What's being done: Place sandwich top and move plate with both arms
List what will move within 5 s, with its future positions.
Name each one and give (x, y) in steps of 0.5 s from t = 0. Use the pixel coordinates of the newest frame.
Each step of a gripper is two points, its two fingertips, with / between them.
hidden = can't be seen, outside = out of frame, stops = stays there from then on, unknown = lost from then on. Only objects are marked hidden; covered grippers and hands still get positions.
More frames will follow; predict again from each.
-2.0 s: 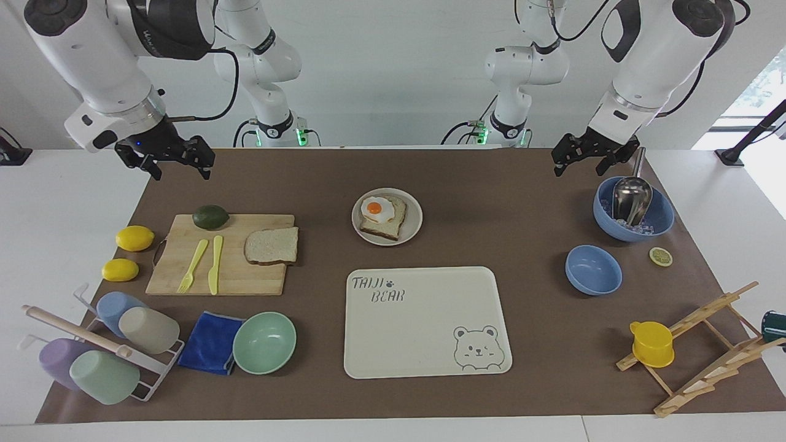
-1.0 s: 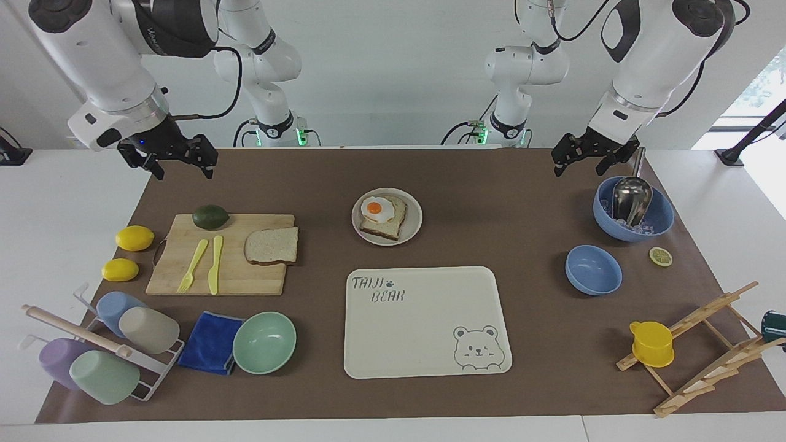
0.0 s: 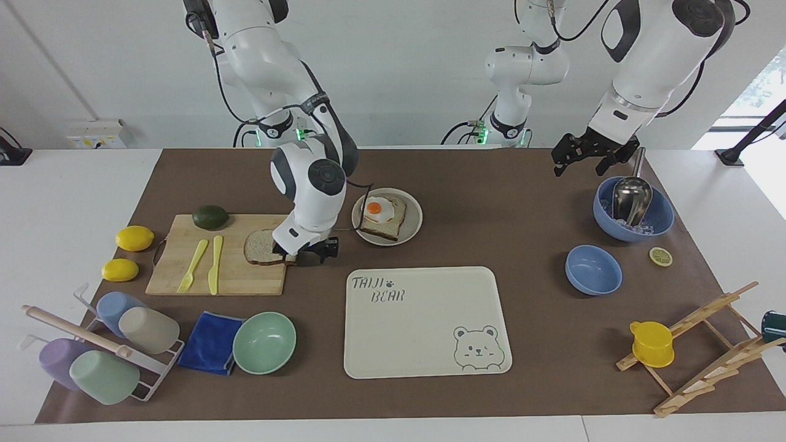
plain bread slice: (271, 246) (271, 246) (271, 246) (271, 246) (286, 240) (352, 218) (368, 212) (379, 211) stops
robot's right gripper: (284, 258)/(319, 260) (283, 248)/(316, 250) (276, 246)/(306, 248) (276, 243)/(300, 245) (287, 240)/(292, 240) (359, 206)/(363, 207) (378, 202)/(382, 202) (391, 203)/(395, 203) (388, 200)/(410, 201) (314, 202)/(352, 207) (245, 195)/(286, 198)

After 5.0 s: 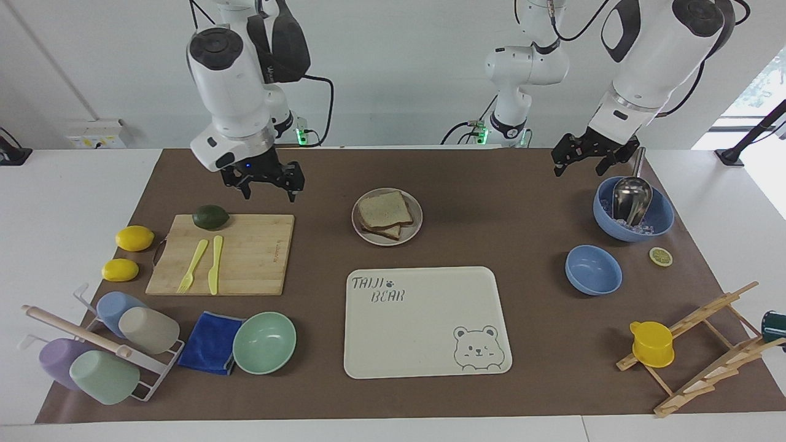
robot's left gripper: (560, 173)/(599, 172) (559, 171)/(597, 170) (531, 167)/(571, 169) (480, 176)/(515, 180) (433, 202)/(466, 205) (425, 216)/(454, 217) (415, 217)/(440, 217) (415, 216)/(435, 217) (416, 217)/(426, 217) (419, 216)/(420, 216) (423, 218)/(424, 218)
robot's right gripper: (252, 196)/(293, 199) (185, 177)/(230, 179) (188, 179)/(232, 180) (183, 173)/(226, 175) (182, 167)/(225, 170) (177, 167)/(219, 170) (174, 168)/(217, 171) stops

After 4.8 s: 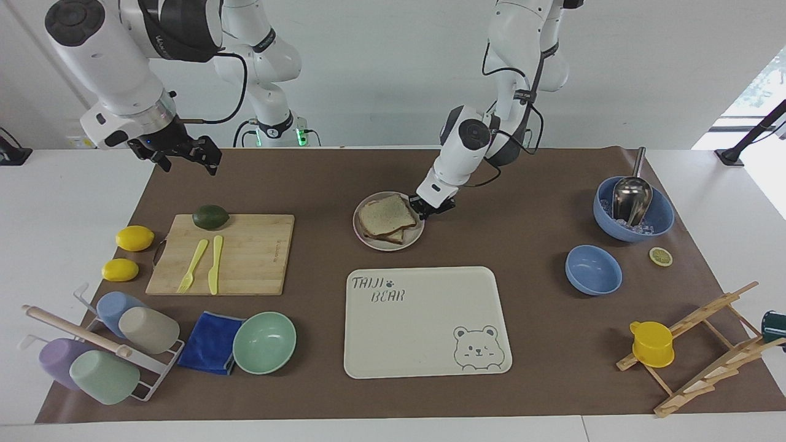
plain bread slice: (387, 216) (408, 232) (427, 257) (434, 305) (427, 316) stops
round beige plate: (389, 221) (410, 237) (429, 262) (438, 309) (429, 320) stops
bread slice with fried egg: (386, 222) (408, 238) (427, 264) (434, 311) (427, 322) stops
robot's left gripper: (420, 218)/(421, 218) (436, 216)/(437, 216) (472, 247)/(473, 246) (477, 296)/(478, 296) (466, 306)/(467, 306) (462, 305)/(469, 304) (464, 304)/(494, 301) (518, 283)/(554, 278) (547, 228)/(586, 222) (566, 160)/(606, 157) (553, 170)/(592, 169)

